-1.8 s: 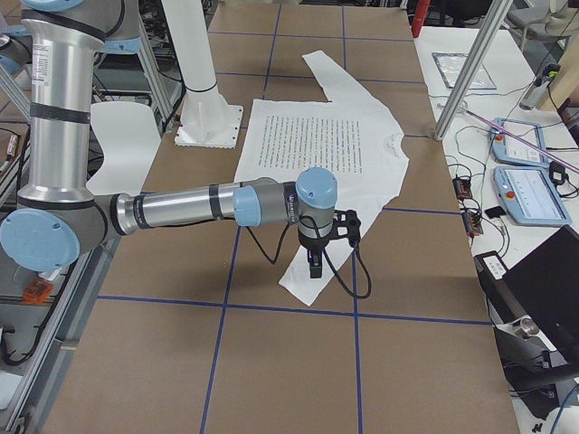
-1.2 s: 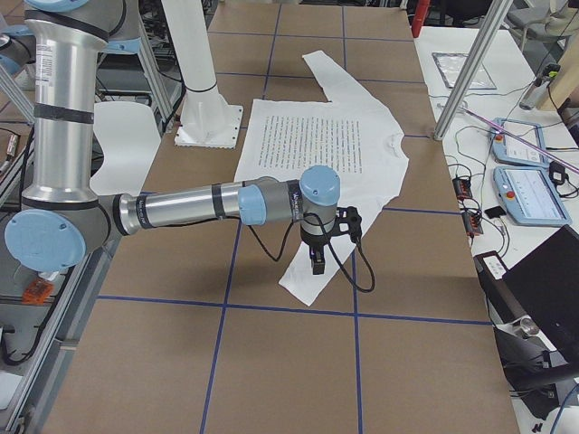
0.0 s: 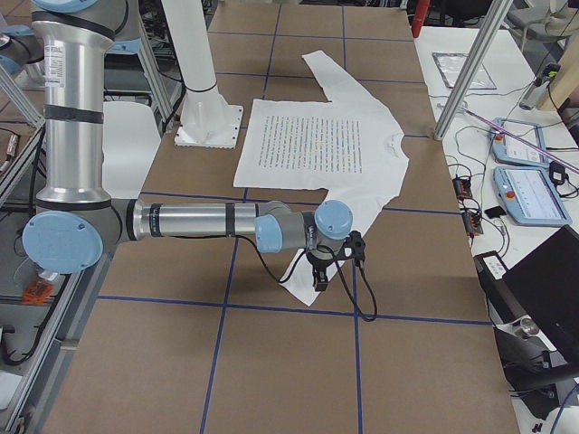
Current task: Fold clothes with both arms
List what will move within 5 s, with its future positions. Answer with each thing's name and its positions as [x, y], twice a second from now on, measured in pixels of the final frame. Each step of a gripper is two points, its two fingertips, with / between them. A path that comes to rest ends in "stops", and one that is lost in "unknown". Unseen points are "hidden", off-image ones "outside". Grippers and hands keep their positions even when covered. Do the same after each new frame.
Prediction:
robot's right gripper: [313, 256]/[316, 285] [315, 270]/[316, 299] [308, 282]/[309, 309] [305, 284]/[305, 310] [307, 286]/[307, 311] [308, 288]/[308, 310] [307, 289]/[307, 311] [306, 293]/[305, 309] [305, 294]/[305, 307] [305, 292]/[305, 303] [304, 295]/[304, 295]

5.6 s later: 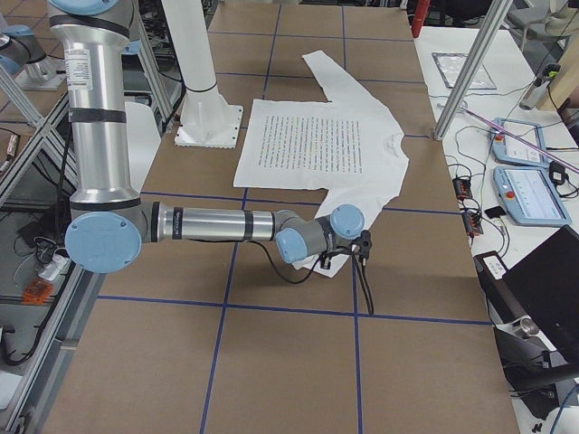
white long-sleeved shirt with printed text: [330, 156] [330, 152] [329, 147] [327, 144] stops
robot's left gripper: outside outside outside outside outside outside outside outside outside/[325, 2] [327, 21]/[324, 26] [324, 38]/[321, 43]
robot's right gripper: [322, 254]/[322, 255] [347, 188]/[347, 189] [364, 129]/[363, 129] [362, 101]/[362, 101] [361, 93]/[361, 94] [359, 90]/[359, 90] [354, 85]/[354, 85] [355, 82]/[353, 88] [357, 78]/[351, 95] [352, 102]/[344, 120] [353, 114]/[344, 133]

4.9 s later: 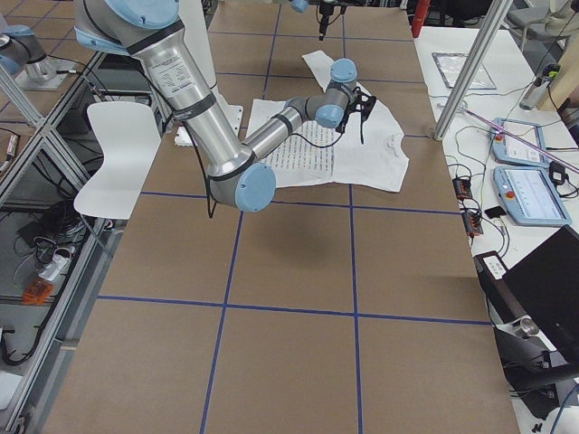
robot's left gripper: [324, 36]/[321, 41] [323, 44]/[321, 48] [320, 47]/[318, 52] [320, 48]/[318, 53] [320, 48]/[318, 53] [320, 49]/[318, 53] [320, 50]/[318, 53] [319, 52]/[319, 52] [322, 51]/[322, 51] [333, 56]/[333, 56] [337, 75]/[337, 75]
robot's right gripper: [353, 113]/[343, 132] [356, 117]/[346, 136] [356, 120]/[346, 139] [355, 121]/[345, 140] [355, 121]/[345, 140] [355, 122]/[345, 140] [354, 123]/[344, 142] [354, 123]/[344, 142] [354, 126]/[344, 145] [355, 147]/[347, 167] [356, 171]/[349, 192]

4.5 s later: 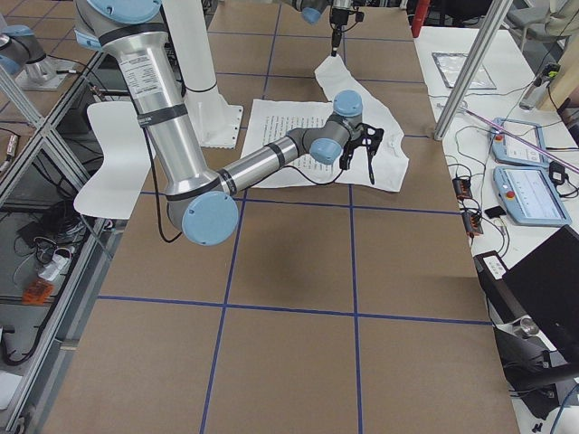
robot's left gripper: [333, 56]/[333, 56] [337, 75]/[337, 75] [346, 99]/[347, 99] [338, 119]/[338, 119] [333, 136]/[333, 136] [326, 146]/[326, 146] [326, 156]/[326, 156] [327, 160]/[327, 160] [329, 159]/[330, 160] [326, 149]/[328, 152] [317, 120]/[318, 123]
robot's right gripper: [355, 147]/[347, 167] [356, 171]/[349, 192] [355, 179]/[349, 202] [355, 183]/[349, 206] [354, 186]/[348, 208] [354, 187]/[347, 210] [353, 188]/[346, 211] [352, 191]/[345, 213] [351, 191]/[344, 214] [338, 175]/[328, 196] [309, 161]/[296, 180]

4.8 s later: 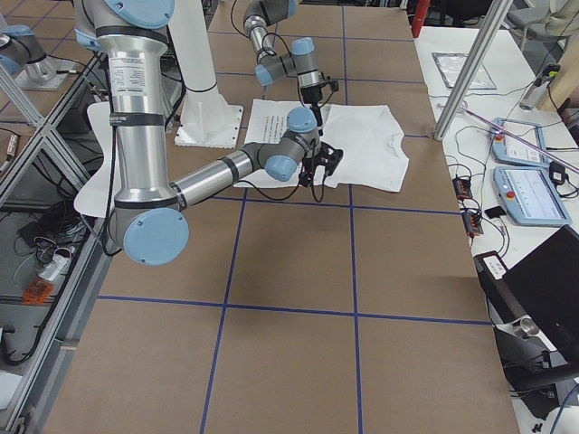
robot's left gripper: [320, 134]/[321, 137] [315, 103]/[315, 106] [313, 90]/[312, 94] [312, 89]/[311, 93] [312, 89]/[311, 92] [311, 89]/[311, 92] [312, 89]/[311, 92] [312, 89]/[311, 92] [305, 85]/[305, 88] [274, 91]/[275, 95] [258, 94]/[260, 99]
robot's right gripper: [323, 166]/[311, 185] [291, 160]/[276, 177] [262, 170]/[247, 184] [247, 175]/[232, 189] [245, 178]/[231, 190] [242, 179]/[231, 189] [240, 180]/[230, 188] [236, 184]/[234, 185] [235, 182]/[235, 182] [235, 179]/[234, 179] [235, 177]/[235, 177]

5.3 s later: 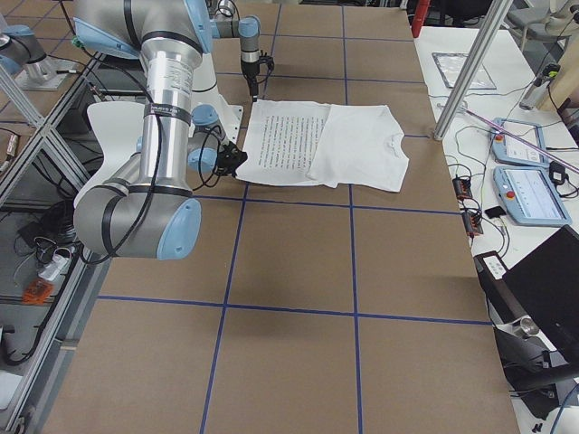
white long-sleeved shirt with printed text: [323, 146] [323, 146] [323, 146] [323, 146] [323, 146] [323, 145] [322, 144] [327, 144] [332, 144] [337, 145] [344, 144]
robot's left gripper: [253, 96]/[255, 102] [253, 97]/[255, 103] [253, 98]/[255, 103] [253, 98]/[255, 104] [254, 99]/[255, 104] [254, 101]/[254, 101] [252, 94]/[252, 94] [248, 78]/[248, 78] [265, 75]/[265, 75] [302, 78]/[302, 78] [334, 79]/[334, 79]
robot's right gripper: [235, 176]/[235, 176] [235, 177]/[235, 177] [235, 177]/[234, 177] [235, 177]/[234, 178] [235, 177]/[234, 178] [234, 178]/[234, 178] [234, 174]/[234, 175] [235, 165]/[234, 166] [258, 156]/[257, 156] [297, 161]/[297, 161] [338, 157]/[338, 158]

